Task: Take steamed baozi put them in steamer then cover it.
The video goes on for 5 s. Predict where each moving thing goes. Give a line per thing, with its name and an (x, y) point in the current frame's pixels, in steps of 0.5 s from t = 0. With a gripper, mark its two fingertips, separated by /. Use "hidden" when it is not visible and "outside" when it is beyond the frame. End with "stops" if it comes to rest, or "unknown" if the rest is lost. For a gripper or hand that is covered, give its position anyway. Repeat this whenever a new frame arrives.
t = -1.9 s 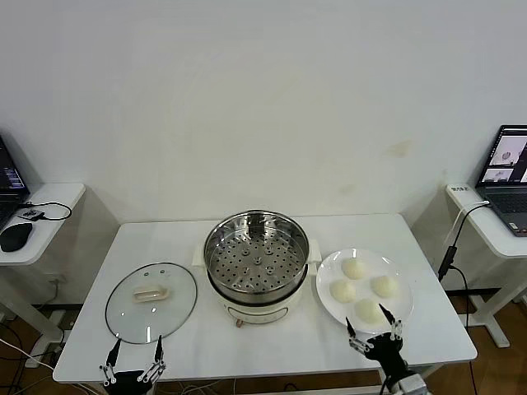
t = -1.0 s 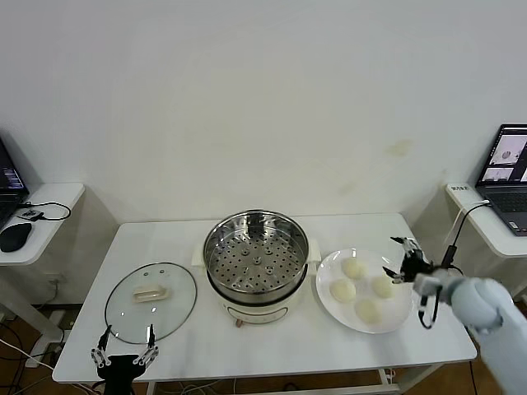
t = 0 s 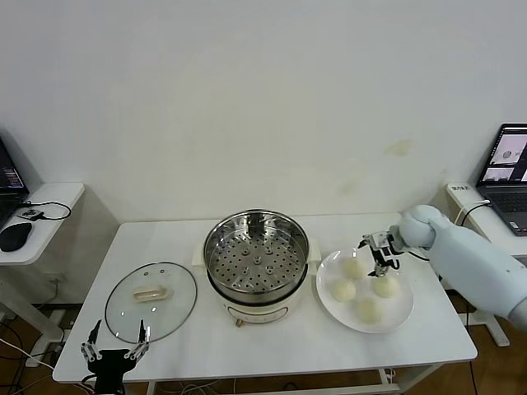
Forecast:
white baozi: (354, 268) (354, 268) (353, 267) (355, 257) (343, 229) (295, 203) (256, 219) (249, 234) stops
robot's right gripper: (359, 252)/(367, 278) (354, 255)/(363, 280) (350, 258)/(358, 278) (353, 250)/(360, 270) (340, 206)/(347, 228) (274, 195)/(286, 216) (242, 217)/(261, 231) (241, 230)/(263, 241) (244, 218)/(269, 233) (294, 201)/(310, 228) (357, 232)/(368, 263)

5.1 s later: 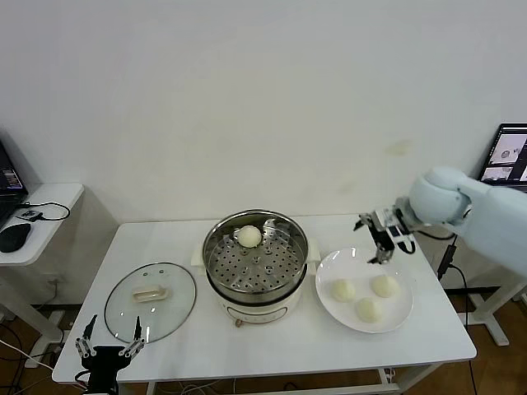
white baozi: (343, 290) (343, 290) (343, 290) (343, 289) (345, 287) (354, 257) (308, 222) (245, 237) (225, 254) stops
robot's left gripper: (96, 317)/(138, 318) (90, 322)/(133, 323) (88, 323)/(130, 324) (88, 324)/(130, 324) (90, 324)/(132, 324) (96, 319)/(137, 320) (93, 315)/(135, 316) (86, 313)/(129, 314) stops
robot's right gripper: (361, 240)/(372, 271) (361, 267)/(371, 296) (347, 277)/(355, 304) (341, 280)/(348, 303) (344, 280)/(348, 296) (352, 242)/(355, 259) (297, 215)/(300, 234) (243, 233)/(245, 252) (228, 248)/(229, 266) (235, 234)/(237, 263) (296, 224)/(306, 254)

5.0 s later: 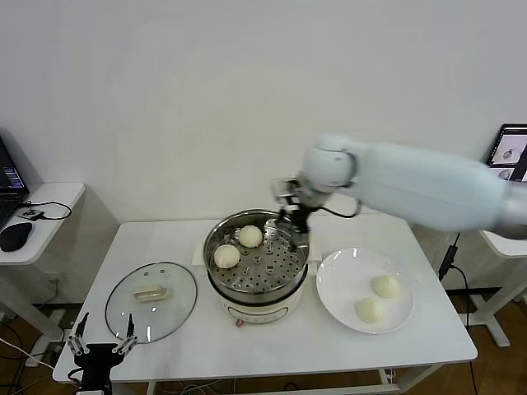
white baozi: (369, 310) (369, 310) (369, 310) (369, 310) (371, 308) (374, 304) (348, 290) (304, 267) (259, 245) (249, 268) (250, 276)
robot's right gripper: (296, 224)/(306, 254) (363, 253)/(375, 285) (381, 288)/(392, 320) (376, 296)/(385, 327) (367, 299)/(374, 324) (372, 299)/(377, 320) (372, 259)/(376, 280) (312, 212)/(318, 234) (252, 241)/(266, 261) (242, 264)/(261, 278) (240, 266)/(267, 282)

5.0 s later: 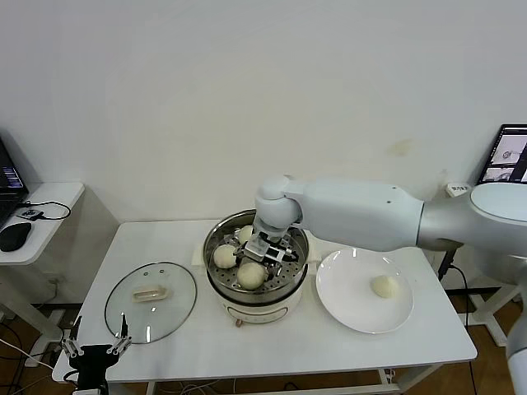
white baozi: (385, 286) (385, 286) (385, 286) (385, 286) (385, 286) (385, 286) (385, 284) (371, 276) (336, 263) (302, 251) (279, 248)
robot's left gripper: (80, 318)/(123, 316) (79, 313)/(122, 313) (85, 310)/(127, 311) (84, 310)/(126, 311) (80, 312)/(122, 313) (79, 312)/(121, 313) (80, 313)/(122, 314) (80, 311)/(123, 312) (83, 308)/(125, 309) (79, 308)/(122, 308) (77, 306)/(120, 306)
robot's right gripper: (240, 266)/(267, 282) (263, 233)/(287, 256) (342, 224)/(355, 254) (383, 254)/(391, 284) (390, 271)/(397, 299) (384, 275)/(389, 299) (382, 276)/(386, 296) (385, 265)/(389, 282) (349, 217)/(352, 237) (289, 221)/(291, 240) (280, 240)/(282, 259)

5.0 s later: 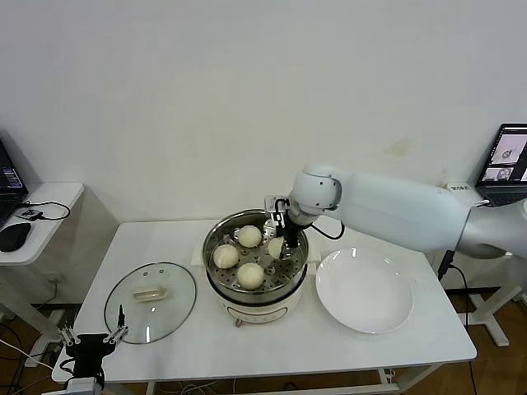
robot's left gripper: (77, 306)/(120, 306) (78, 306)/(120, 305) (77, 304)/(120, 303) (81, 303)/(124, 302) (89, 303)/(131, 303) (103, 294)/(133, 308) (122, 291)/(137, 311) (132, 278)/(143, 298) (137, 266)/(146, 286) (141, 270)/(145, 281) (137, 271)/(139, 273)
robot's right gripper: (280, 240)/(282, 259) (277, 243)/(279, 262) (280, 228)/(282, 257) (284, 212)/(276, 242) (314, 199)/(289, 222) (400, 234)/(366, 242) (451, 276)/(412, 276) (459, 295)/(420, 294) (462, 305)/(422, 303) (457, 307)/(419, 306) (453, 307)/(415, 306)

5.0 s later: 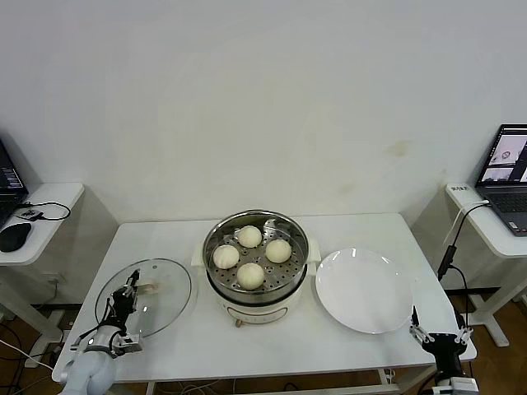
glass lid with cream handle: (143, 299) (119, 285) (125, 261) (188, 250) (230, 245) (245, 246) (252, 249) (256, 251) stops
robot's left gripper: (137, 271)/(139, 273) (113, 256)/(114, 258) (110, 229)/(111, 231) (175, 217)/(177, 219) (221, 207)/(222, 209) (249, 211)/(249, 214) (252, 214)/(252, 217) (248, 215)/(249, 217) (252, 217)/(252, 220) (253, 219)/(253, 221) (247, 214)/(251, 229)
robot's right gripper: (453, 307)/(415, 306) (446, 308)/(408, 308) (434, 311)/(398, 312) (415, 313)/(379, 316) (404, 315)/(370, 318) (400, 319)/(367, 323) (399, 321)/(366, 326) (396, 322)/(363, 328) stops

